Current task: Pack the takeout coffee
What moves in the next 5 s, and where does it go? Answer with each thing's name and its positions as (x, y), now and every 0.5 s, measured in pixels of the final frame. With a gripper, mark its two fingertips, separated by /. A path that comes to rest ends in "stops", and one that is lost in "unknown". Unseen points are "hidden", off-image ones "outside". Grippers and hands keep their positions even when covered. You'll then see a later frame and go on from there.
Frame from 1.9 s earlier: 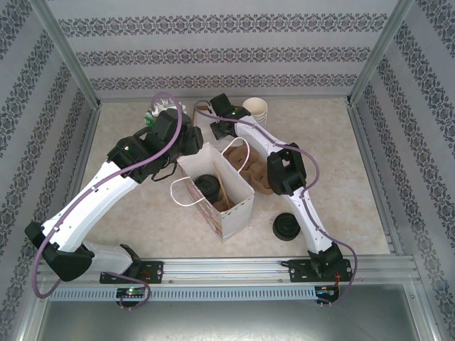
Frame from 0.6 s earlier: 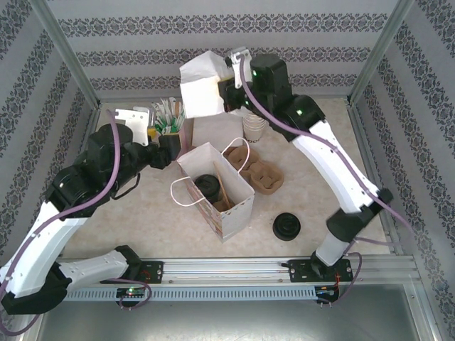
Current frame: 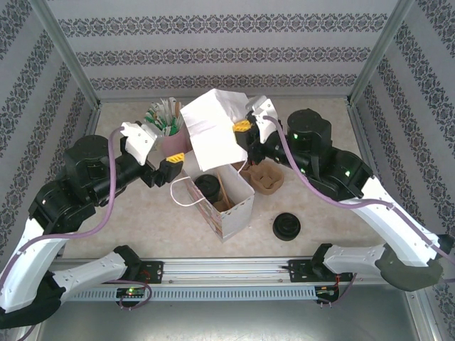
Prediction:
white paper napkin: (215, 128) (211, 145) (208, 155) (209, 157) (208, 161) (207, 165) (207, 170) (209, 175) (211, 180) (212, 175) (214, 175)
robot's left gripper: (161, 133)/(183, 154) (174, 138)/(190, 167) (195, 142)/(208, 170) (203, 144)/(215, 172) (206, 151)/(211, 161) (200, 158)/(200, 159) (213, 168)/(213, 169) (217, 175)/(217, 175) (216, 179)/(216, 180) (201, 168)/(202, 169) (212, 169)/(213, 169)
robot's right gripper: (234, 128)/(234, 128) (226, 144)/(226, 143) (215, 153)/(215, 152) (204, 154)/(205, 154) (200, 150)/(201, 149) (209, 153)/(225, 137) (235, 151)/(256, 138) (248, 151)/(270, 140) (249, 155)/(271, 143) stops

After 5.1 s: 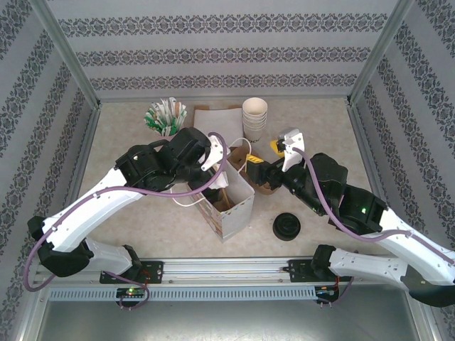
white paper napkin: (215, 176) (220, 178) (221, 177) (222, 177) (223, 185) (227, 194) stops
robot's left gripper: (211, 169)/(212, 169) (209, 171)/(216, 180) (209, 169)/(220, 183) (219, 170)/(222, 173) (222, 183)/(223, 185) (221, 176)/(230, 186) (176, 133)/(202, 148) (109, 146)/(139, 139) (113, 175)/(138, 168) (120, 165)/(145, 161) (129, 165)/(154, 163)
robot's right gripper: (248, 156)/(269, 145) (247, 157)/(269, 145) (247, 157)/(269, 146) (248, 157)/(270, 146) (248, 159)/(270, 147) (249, 159)/(271, 148) (276, 150)/(302, 142) (311, 148)/(342, 152) (306, 159)/(333, 163) (300, 156)/(325, 159) (296, 153)/(321, 155)

